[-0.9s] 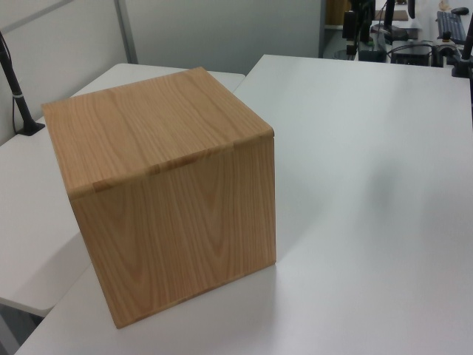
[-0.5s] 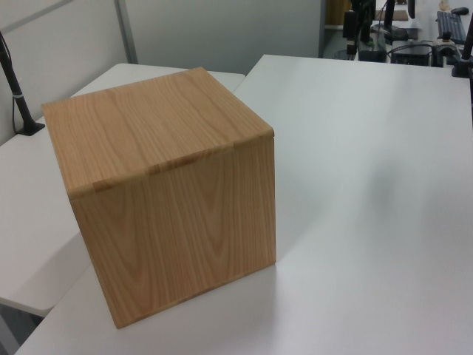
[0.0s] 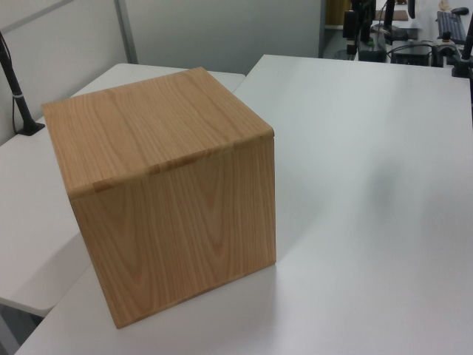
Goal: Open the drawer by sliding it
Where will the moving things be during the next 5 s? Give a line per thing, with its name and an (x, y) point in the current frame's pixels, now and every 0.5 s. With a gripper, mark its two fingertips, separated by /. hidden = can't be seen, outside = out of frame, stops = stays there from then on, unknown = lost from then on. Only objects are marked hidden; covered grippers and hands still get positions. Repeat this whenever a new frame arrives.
wooden drawer: hidden hidden hidden hidden hidden hidden hidden hidden (201, 138) (233, 129) (254, 123)
gripper: (364, 42)/(352, 54) (364, 42)/(351, 55) (358, 49)/(346, 62) (343, 60)/(326, 72) (305, 92)/(275, 93) (269, 113)/(239, 107) (254, 120)/(234, 116) (245, 124)/(240, 123) (266, 117)/(261, 116) (304, 107)/(300, 107) (314, 104)/(303, 103)

